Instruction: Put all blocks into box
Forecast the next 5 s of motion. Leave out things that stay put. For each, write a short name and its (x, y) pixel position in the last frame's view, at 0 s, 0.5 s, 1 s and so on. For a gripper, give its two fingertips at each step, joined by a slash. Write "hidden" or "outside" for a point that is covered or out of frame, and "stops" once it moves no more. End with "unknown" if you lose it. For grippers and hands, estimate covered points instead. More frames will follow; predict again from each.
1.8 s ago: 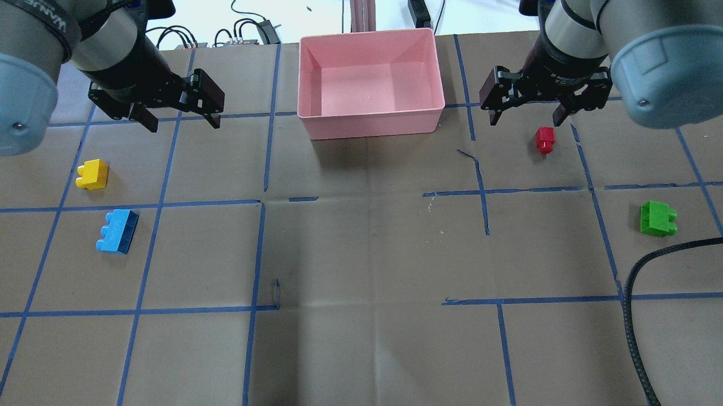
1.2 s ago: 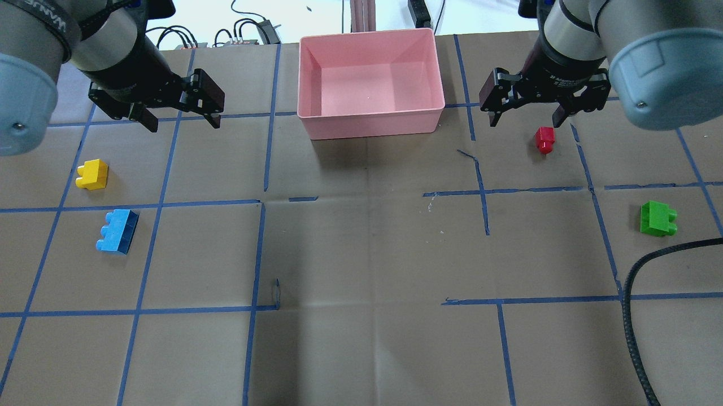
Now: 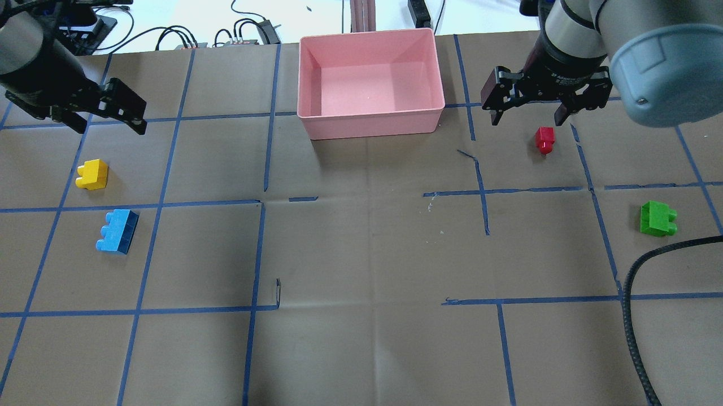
robot's left gripper: (89, 129)/(144, 129) (18, 158)/(68, 164) (12, 186)/(56, 190) (39, 189)/(80, 188) (69, 194)/(108, 188) (93, 213)/(131, 207) (106, 222)/(141, 221) (106, 223)/(140, 224) (105, 223)/(139, 225) (112, 223)/(134, 224) (106, 217)/(130, 218)
robot's right gripper: (496, 121)/(554, 122) (537, 121)/(594, 116) (648, 118)/(710, 116) (654, 158)/(712, 161) (634, 190)/(685, 190) (652, 204)/(701, 207) (651, 204)/(698, 207) (646, 208)/(691, 212) (641, 213)/(685, 217) (639, 217)/(683, 221) (643, 219)/(686, 224)

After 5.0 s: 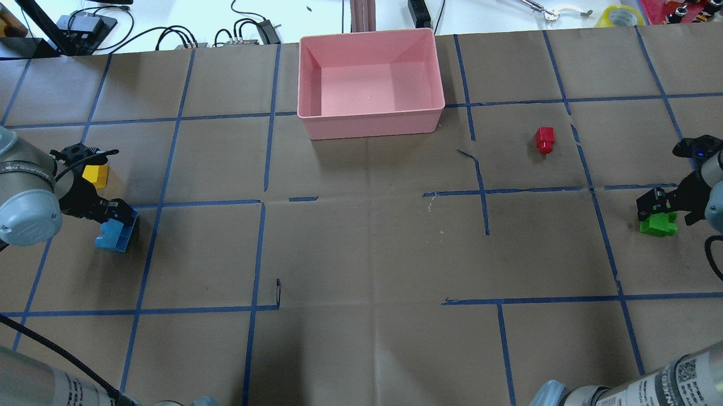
blue block: (116, 230) (87, 167) (96, 118) (181, 95) (266, 72) (325, 60) (332, 72) (332, 86) (329, 97) stops
green block: (657, 219) (657, 219) (659, 218) (663, 215) (668, 213) (672, 198) (676, 159) (612, 116) (521, 82) (429, 71) (386, 66)
robot's left gripper: (106, 217)/(130, 218) (63, 171)/(88, 171) (87, 96)/(116, 96) (188, 50)/(217, 45) (286, 47)/(313, 39) (315, 64)/(340, 56) (319, 70)/(342, 63) (304, 61)/(341, 52) (272, 38)/(317, 31) (191, 36)/(241, 34) (109, 68)/(155, 70)
robot's right gripper: (643, 219)/(686, 224) (644, 222)/(685, 226) (646, 219)/(688, 224) (647, 221)/(683, 225) (651, 218)/(681, 221) (664, 204)/(695, 206) (662, 155)/(695, 154) (575, 107)/(604, 102) (510, 80)/(540, 78) (414, 69)/(442, 73) (362, 61)/(388, 65)

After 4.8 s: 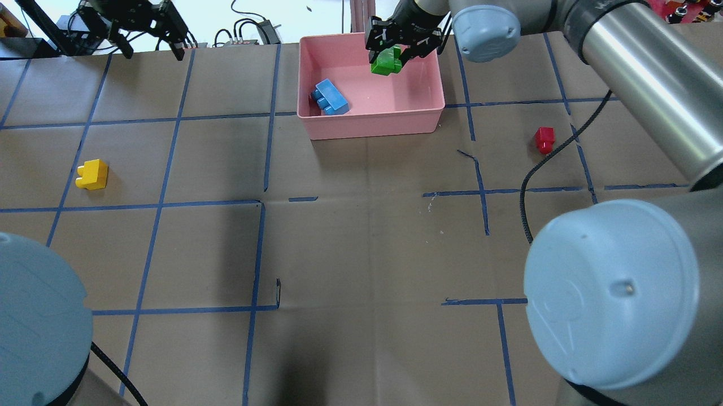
green block: (386, 61) (384, 77) (382, 94) stops
yellow block: (93, 175) (93, 175) (93, 175) (93, 175) (93, 175) (93, 175) (93, 175) (93, 175) (93, 175) (89, 165) (80, 136)
robot's left gripper: (132, 56)/(179, 57) (69, 96)/(113, 96) (32, 133)/(74, 129) (37, 155)/(76, 151) (50, 164)/(86, 159) (65, 161)/(100, 154) (75, 173)/(109, 165) (78, 178)/(110, 171) (79, 178)/(106, 172) (80, 176)/(102, 171) (54, 147)/(79, 143)
robot's right gripper: (373, 60)/(399, 64) (355, 68)/(382, 72) (351, 59)/(388, 63) (392, 35)/(432, 35) (482, 35)/(526, 29) (550, 90)/(593, 89) (546, 129)/(586, 130) (540, 141)/(579, 142) (538, 141)/(577, 140) (531, 136)/(569, 135) (531, 138)/(566, 136)

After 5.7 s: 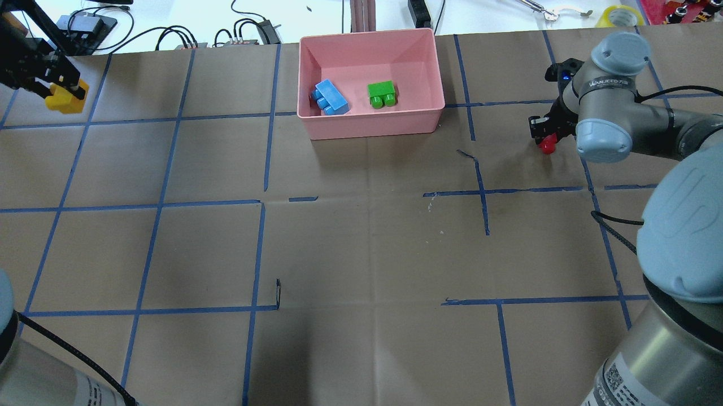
yellow block: (67, 97) (227, 44) (312, 58) (339, 74) (360, 91) (354, 90) stops
red block: (548, 141) (558, 127) (579, 123) (585, 116) (552, 96) (458, 77) (400, 65) (373, 65) (372, 84) (370, 102) (369, 115)
robot's left gripper: (87, 65)/(116, 66) (214, 38)/(243, 41) (309, 55)/(335, 55) (326, 72)/(352, 72) (302, 56)/(340, 58) (225, 43)/(270, 45) (185, 99)/(235, 104) (171, 123)/(226, 128) (165, 124)/(220, 131) stops
robot's right gripper: (540, 139)/(554, 139) (547, 124)/(562, 124) (565, 125)/(581, 124) (565, 116)/(583, 116) (521, 90)/(539, 89) (445, 70)/(462, 72) (377, 63)/(392, 66) (361, 50)/(378, 53) (355, 41)/(394, 46) (403, 53)/(446, 55) (448, 109)/(501, 106)

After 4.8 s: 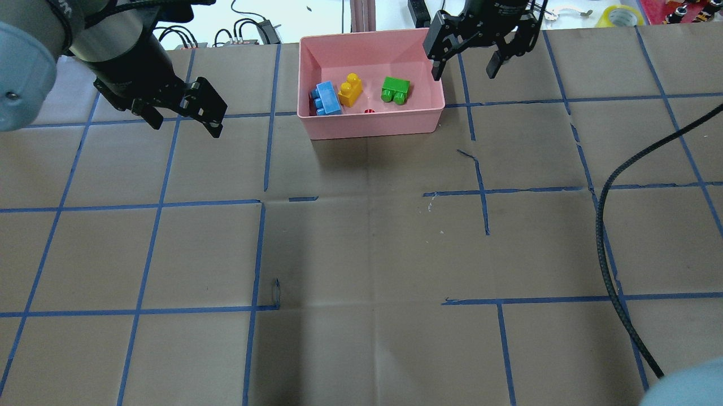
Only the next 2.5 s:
robot's right gripper: (436, 80)/(486, 78) (460, 155)/(515, 150) (483, 162)/(540, 152) (495, 174)/(553, 162) (490, 176)/(548, 170) (490, 174)/(549, 169)

